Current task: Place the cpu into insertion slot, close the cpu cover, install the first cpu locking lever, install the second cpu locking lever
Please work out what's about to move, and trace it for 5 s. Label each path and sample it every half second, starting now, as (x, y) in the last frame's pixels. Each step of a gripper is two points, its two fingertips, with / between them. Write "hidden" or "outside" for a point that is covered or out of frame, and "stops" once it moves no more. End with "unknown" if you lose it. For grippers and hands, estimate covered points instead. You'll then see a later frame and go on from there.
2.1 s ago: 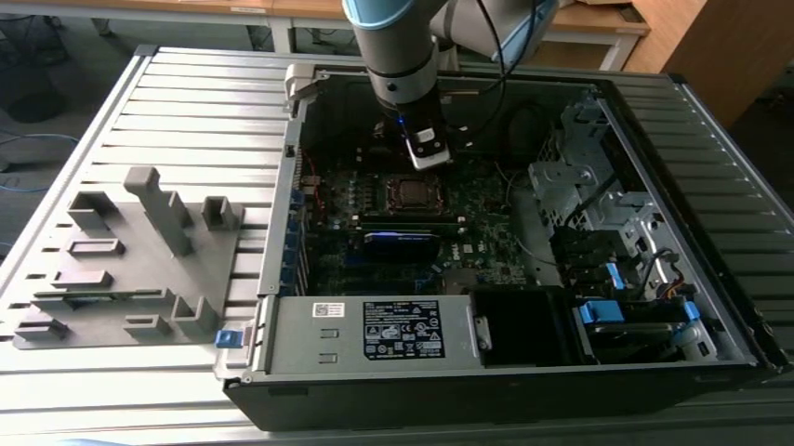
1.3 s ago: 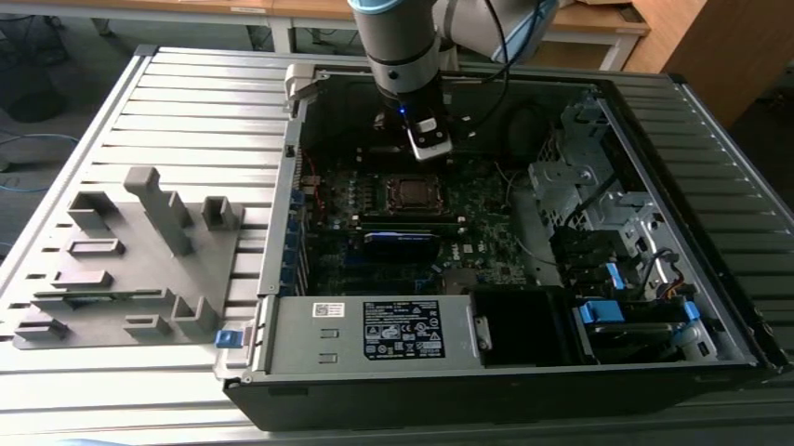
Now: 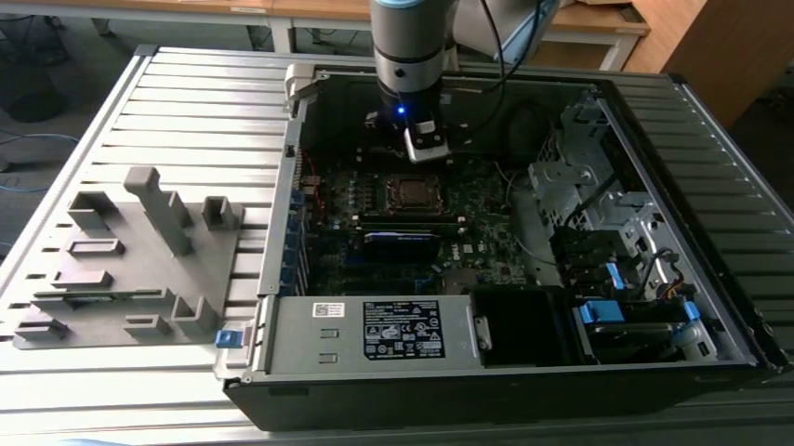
gripper: (415, 166)/(415, 166) (411, 167)/(411, 167) (411, 167)/(410, 167) (411, 167)/(410, 167) (411, 168)/(410, 168) (412, 176)/(411, 176) (412, 180)/(412, 180) (415, 180)/(414, 180) (422, 181)/(422, 181) stops

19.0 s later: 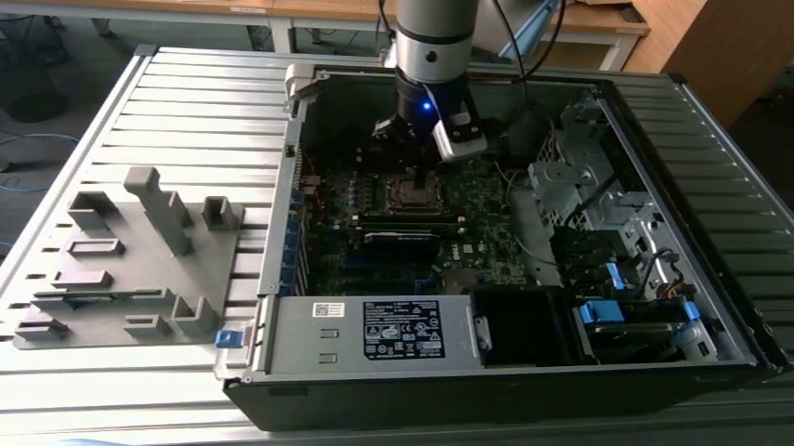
gripper: (424, 185)/(424, 185) (425, 189)/(424, 189) (425, 193)/(425, 193) (425, 194)/(425, 194) (422, 195)/(422, 195) (418, 197)/(417, 197) (415, 200)/(414, 200) stops

